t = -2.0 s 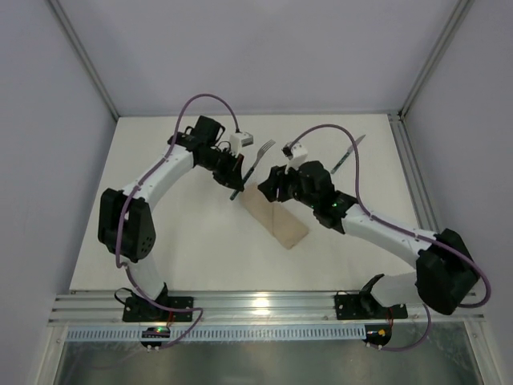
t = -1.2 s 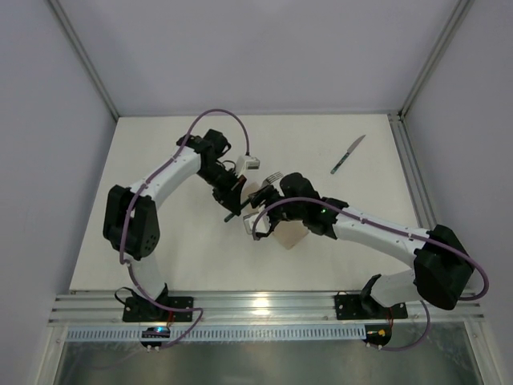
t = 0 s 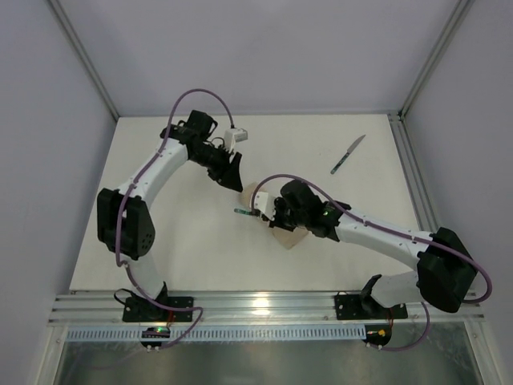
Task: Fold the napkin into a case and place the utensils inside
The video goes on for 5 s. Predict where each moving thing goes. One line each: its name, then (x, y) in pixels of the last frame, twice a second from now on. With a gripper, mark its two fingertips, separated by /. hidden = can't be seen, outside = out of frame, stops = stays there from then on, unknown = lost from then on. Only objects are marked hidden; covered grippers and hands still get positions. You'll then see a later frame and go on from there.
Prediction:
beige folded napkin: (273, 216) (273, 216) (273, 216) (273, 216) (272, 213) (270, 212) (270, 212) (270, 212) (268, 208) stops
green-handled fork: (267, 216) (299, 221) (305, 225) (297, 221) (291, 218) (289, 219) (286, 221) (282, 218) (278, 212) (276, 209) (273, 206)
robot's left gripper: (236, 185)/(242, 190) (247, 183)/(254, 188) (250, 193)/(253, 196) (250, 196)/(252, 197) (250, 197)/(252, 198) (250, 197)/(252, 198) (250, 197)/(251, 198) (249, 197)/(251, 198) (244, 193)/(248, 196) (233, 185)/(237, 187) (234, 189)/(235, 189)
robot's right gripper: (272, 218)/(272, 217) (300, 224)/(301, 223) (305, 228)/(305, 228) (299, 224)/(300, 224) (288, 220)/(289, 219) (297, 230)/(297, 230) (290, 230)/(291, 230) (281, 220)/(281, 219) (277, 214)/(277, 213) (276, 212)/(276, 211) (272, 206)/(272, 206)

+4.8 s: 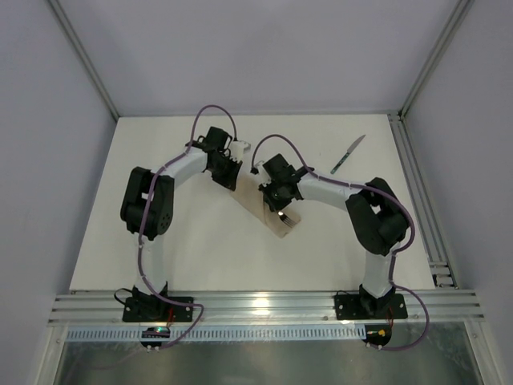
green-handled knife: (348, 154) (348, 154) (348, 154) (348, 154) (348, 154) (348, 158) (337, 174) (294, 166) (284, 165) (278, 164) (274, 171)
robot's left gripper: (234, 189)/(235, 189) (234, 189)/(235, 189) (234, 189)/(235, 190) (233, 186)/(236, 188) (233, 182)/(236, 184) (233, 179)/(237, 182) (246, 181)/(251, 186) (264, 190)/(269, 197) (266, 190)/(272, 196) (265, 193)/(266, 193) (258, 194)/(258, 194)
robot's right gripper: (273, 209)/(274, 208) (270, 206)/(273, 203) (279, 193)/(287, 187) (350, 128)/(363, 132) (341, 155)/(353, 160) (345, 160)/(345, 160) (336, 179)/(336, 179) (290, 172)/(290, 172) (278, 173)/(278, 173) (274, 172)/(274, 172) (273, 179)/(281, 176)

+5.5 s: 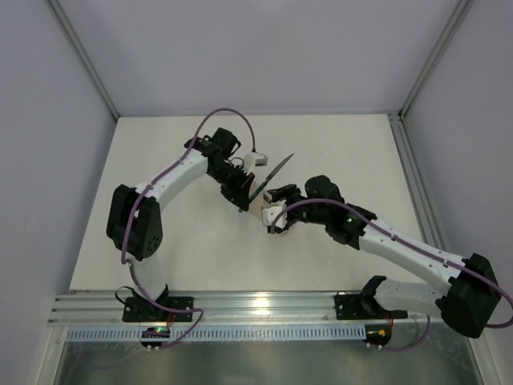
green-handled knife: (267, 183) (265, 200) hidden (285, 221) (293, 222) (301, 224) (297, 221) (290, 220) (287, 222) (289, 218) (292, 213)
robot's left gripper: (248, 209)/(248, 209) (245, 220)/(245, 220) (243, 217)/(246, 221) (231, 177)/(237, 182) (229, 184)/(236, 188) (235, 188)/(240, 191) stops
robot's right gripper: (269, 208)/(268, 191) (261, 200)/(258, 192) (264, 206)/(264, 204) (284, 223)/(284, 221) (288, 220)/(289, 219) (291, 223)/(292, 222) (288, 221)/(289, 220) (282, 220)/(282, 219) (278, 222)/(279, 220) (282, 215)/(283, 214) (286, 209)/(287, 207)

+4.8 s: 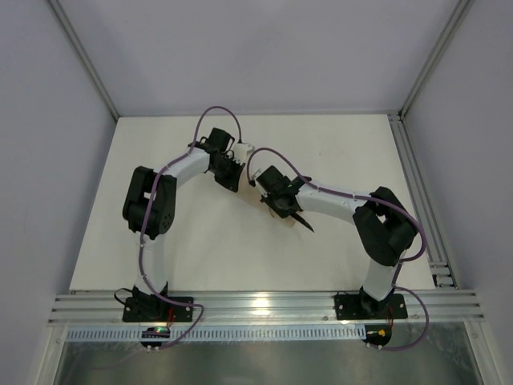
robot's right gripper: (285, 210)/(286, 209) (288, 209)/(288, 207) (287, 210)/(288, 209) (287, 214)/(290, 210) (286, 211)/(293, 204) (302, 220)/(310, 212) (306, 225)/(315, 218) (308, 230)/(313, 225) (310, 230)/(312, 227) (313, 225)/(313, 225) (306, 220)/(310, 216)

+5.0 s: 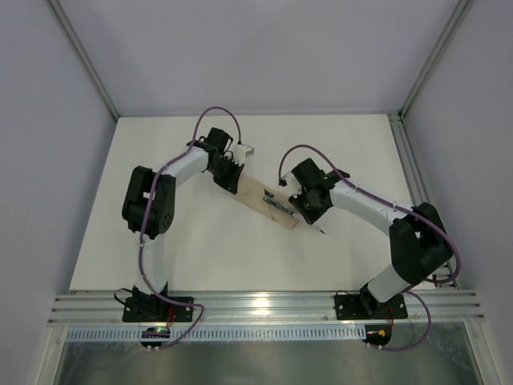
green-handled knife: (294, 215) (294, 215) (294, 215) (295, 214) (300, 218) (305, 222) (297, 219) (285, 211) (277, 207) stops
robot's right gripper: (308, 222)/(311, 218) (287, 210)/(292, 205) (287, 214)/(291, 209) (289, 212)/(290, 211) (291, 213)/(292, 212) (297, 219)/(298, 218) (288, 216)/(289, 215) (275, 208)/(276, 206) (267, 203)/(268, 202) (266, 202)/(269, 199) (284, 212)/(288, 208)

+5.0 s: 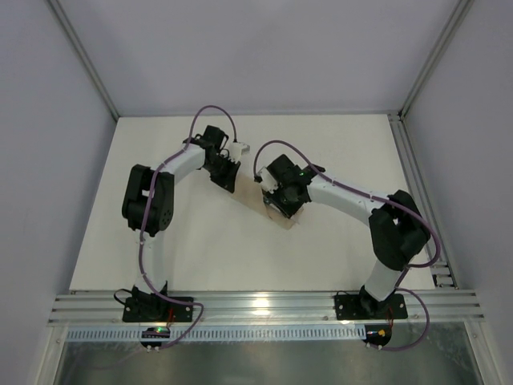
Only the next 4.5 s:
green-handled knife: (277, 207) (276, 206) (275, 206) (274, 205) (271, 202) (268, 200) (265, 199) stops
robot's left gripper: (233, 191)/(234, 191) (231, 190)/(231, 190) (230, 190)/(231, 190) (230, 190)/(231, 190) (231, 189)/(231, 189) (231, 189)/(231, 189) (230, 189)/(231, 189) (230, 189)/(231, 189) (227, 186)/(230, 188) (225, 178)/(229, 180)
robot's right gripper: (285, 215)/(289, 211) (289, 219)/(293, 215) (287, 220)/(291, 216) (288, 217)/(289, 216) (283, 212)/(283, 212) (276, 208)/(276, 208) (271, 206)/(271, 206) (268, 205)/(268, 205) (265, 198)/(269, 194) (294, 203)/(304, 202)

